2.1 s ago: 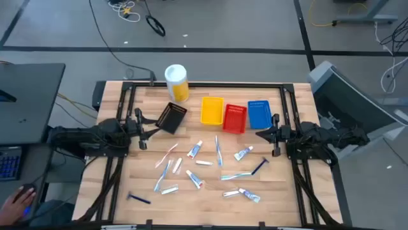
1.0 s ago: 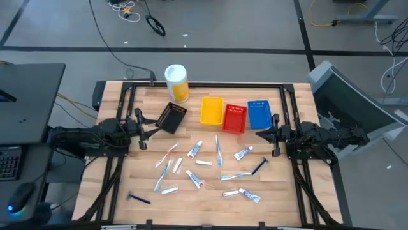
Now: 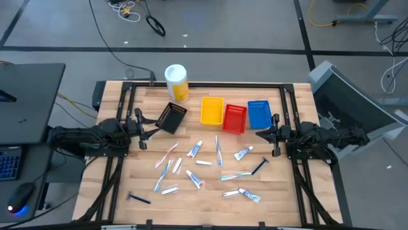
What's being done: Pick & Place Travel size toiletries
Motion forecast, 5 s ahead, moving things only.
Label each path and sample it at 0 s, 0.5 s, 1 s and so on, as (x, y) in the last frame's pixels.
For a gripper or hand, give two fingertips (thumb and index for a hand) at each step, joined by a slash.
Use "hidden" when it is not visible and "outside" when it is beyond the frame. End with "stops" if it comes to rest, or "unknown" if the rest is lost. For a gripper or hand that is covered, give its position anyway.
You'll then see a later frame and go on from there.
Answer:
robot's left gripper: (160, 122)/(161, 129) (160, 122)/(161, 129) (160, 122)/(161, 129) (160, 122)/(161, 129) (160, 122)/(161, 129) (159, 120)/(160, 127) (156, 118)/(157, 125) (158, 121)/(158, 128) (165, 127)/(164, 134) (164, 152)/(163, 158) (151, 182)/(149, 189)
robot's right gripper: (256, 134)/(256, 134) (256, 134)/(256, 134) (256, 134)/(256, 134) (256, 134)/(256, 134) (256, 134)/(256, 134) (256, 134)/(256, 134) (256, 134)/(256, 134) (256, 134)/(256, 134) (256, 134)/(256, 134) (261, 115)/(261, 115) (260, 115)/(260, 115)

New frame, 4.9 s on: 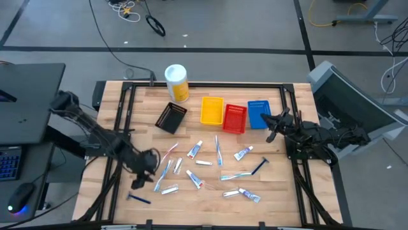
dark blue razor: (138, 198) (138, 198) hidden hidden hidden hidden hidden hidden hidden hidden (171, 121)
blue wrapped toothbrush: (163, 175) (163, 175) (163, 175) (168, 167) (177, 151) (183, 145) stops
robot's left gripper: (154, 177)/(152, 183) (144, 197)/(142, 204) (142, 198)/(141, 205) (148, 196)/(148, 197) (157, 165)/(157, 166) (168, 119)/(169, 120) (173, 113)/(174, 114) (175, 116)/(176, 117) (175, 115)/(178, 119) (171, 126)/(175, 129) (166, 147)/(169, 151)
robot's right gripper: (261, 115)/(261, 115) (258, 117)/(258, 117) (256, 119)/(256, 119) (257, 118)/(257, 118) (260, 111)/(260, 111) (262, 108)/(262, 107) (254, 119)/(256, 116) (251, 125)/(252, 122) stops

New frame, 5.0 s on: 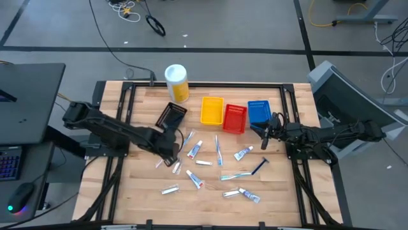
pink wrapped toothbrush: (166, 155) (166, 155) (166, 155) (166, 155) (166, 155) (167, 153) (174, 147) (190, 128) (204, 109) (210, 105) (211, 108)
grey office chair: (356, 111) (356, 111) (356, 111) (356, 111) (356, 111) (345, 77) (328, 47) (301, 24) (277, 10) (268, 4) hidden
hand on the right: outside outside outside outside (393, 106)/(376, 108) (388, 53)/(377, 54) (385, 21)/(377, 22) outside outside outside outside
robot's left gripper: (166, 147)/(169, 151) (159, 148)/(162, 152) (165, 149)/(168, 152) (164, 150)/(167, 154) (165, 152)/(167, 156) (164, 153)/(166, 155) (170, 151)/(171, 152) (196, 129)/(197, 130) (204, 106)/(205, 107) (213, 105)/(214, 106) (211, 106)/(213, 108)

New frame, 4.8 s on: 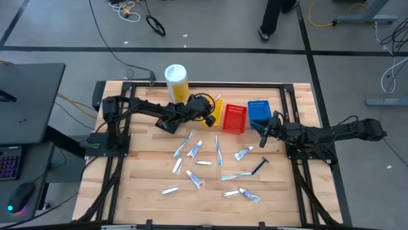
robot's left gripper: (212, 107)/(213, 108) (210, 106)/(213, 110) (206, 110)/(209, 115) (198, 128)/(201, 134) (176, 137)/(178, 142) (165, 127)/(169, 132) stops
robot's right gripper: (250, 124)/(252, 121) (250, 124)/(252, 121) (250, 124)/(252, 121) (247, 130)/(248, 125) (241, 139)/(242, 133) (244, 157)/(243, 152) (242, 155)/(241, 149) (245, 156)/(243, 149) stops

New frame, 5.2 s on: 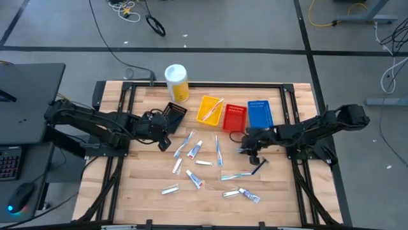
small toothpaste tube: (244, 150) (241, 139) (238, 129) (235, 120) stops
silver nail clipper: (204, 163) (204, 163) (204, 163) (204, 163) (204, 163) (204, 163) (204, 163) (204, 163) (209, 155) (217, 143) (240, 125)
robot's right gripper: (239, 153)/(239, 150) (231, 118)/(233, 115) (234, 118)/(236, 115) (233, 120)/(236, 116) (218, 125)/(220, 120) (214, 153)/(214, 146) (205, 167)/(205, 161) (207, 167)/(207, 161) (207, 165)/(207, 163) (207, 158)/(207, 157) (241, 126)/(242, 125)

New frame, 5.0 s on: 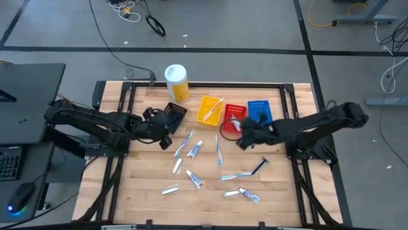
silver nail clipper: (240, 125) hidden hidden (256, 121) stops
dark blue razor: (260, 165) (260, 165) (260, 165) (260, 165) (260, 165) (258, 165) (254, 165) (231, 147) (216, 136) (214, 135) (212, 133)
robot's left gripper: (170, 123)/(173, 128) (170, 123)/(173, 128) (170, 123)/(173, 128) (170, 122)/(173, 128) (170, 122)/(173, 127) (170, 122)/(173, 127) (169, 122)/(173, 127) (177, 121)/(180, 126) (193, 129)/(195, 136) (183, 122)/(185, 129) (181, 127)/(182, 133)
robot's right gripper: (241, 126)/(242, 125) (263, 119)/(265, 118) (259, 118)/(263, 114) (253, 151)/(253, 145) (262, 170)/(259, 164) (261, 168)/(258, 162) (257, 166)/(257, 165) (226, 146)/(226, 145) (212, 135)/(213, 134) stops

